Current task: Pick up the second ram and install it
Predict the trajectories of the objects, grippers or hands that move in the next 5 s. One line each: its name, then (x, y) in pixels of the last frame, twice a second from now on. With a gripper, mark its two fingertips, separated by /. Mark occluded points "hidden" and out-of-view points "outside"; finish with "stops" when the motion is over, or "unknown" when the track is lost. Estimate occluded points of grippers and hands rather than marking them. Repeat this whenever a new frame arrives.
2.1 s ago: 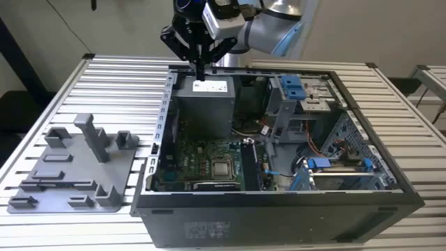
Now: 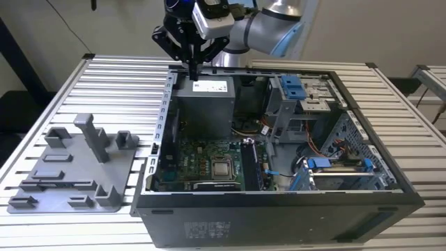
gripper: (195, 77)/(195, 77) (189, 77)/(189, 77) (185, 77)/(184, 77) (181, 77)/(181, 77) (178, 77)/(178, 77) (175, 77)/(174, 77) (173, 77)/(172, 77) (169, 77)/(169, 77) (164, 77)/(163, 77) (158, 77)/(158, 77) (152, 77)/(151, 77)

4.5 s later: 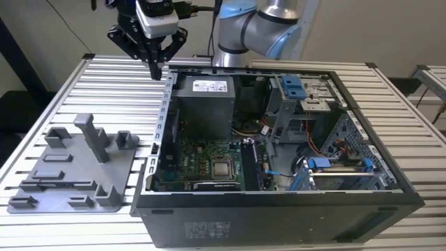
gripper: (158, 77)/(158, 77) (152, 77)/(151, 77) (147, 77)/(147, 77) (143, 77)/(143, 77) (140, 77)/(140, 77) (138, 77)/(138, 77) (135, 77)/(135, 77) (128, 76)/(127, 76) (117, 76)/(117, 76) (110, 76)/(110, 76) (103, 76)/(103, 76)

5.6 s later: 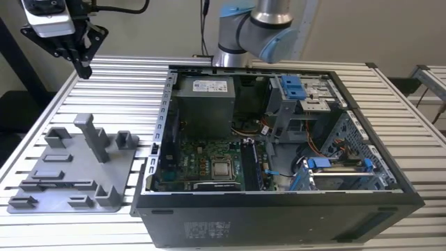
gripper: (89, 76)/(88, 76) (77, 76)/(76, 76) (65, 76)/(64, 76) (59, 76)/(58, 76) (57, 76)/(57, 76) (52, 75)/(52, 75) (46, 75)/(46, 75) (45, 76)/(45, 76) (43, 79)/(43, 79) (39, 84)/(39, 84) (36, 89)/(35, 89)

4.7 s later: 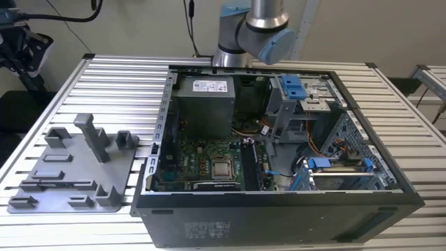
gripper: (38, 86)/(38, 86) (34, 91)/(34, 91) (30, 98)/(30, 98) (26, 104)/(25, 104) (21, 109)/(21, 109) (17, 115)/(17, 115) stops

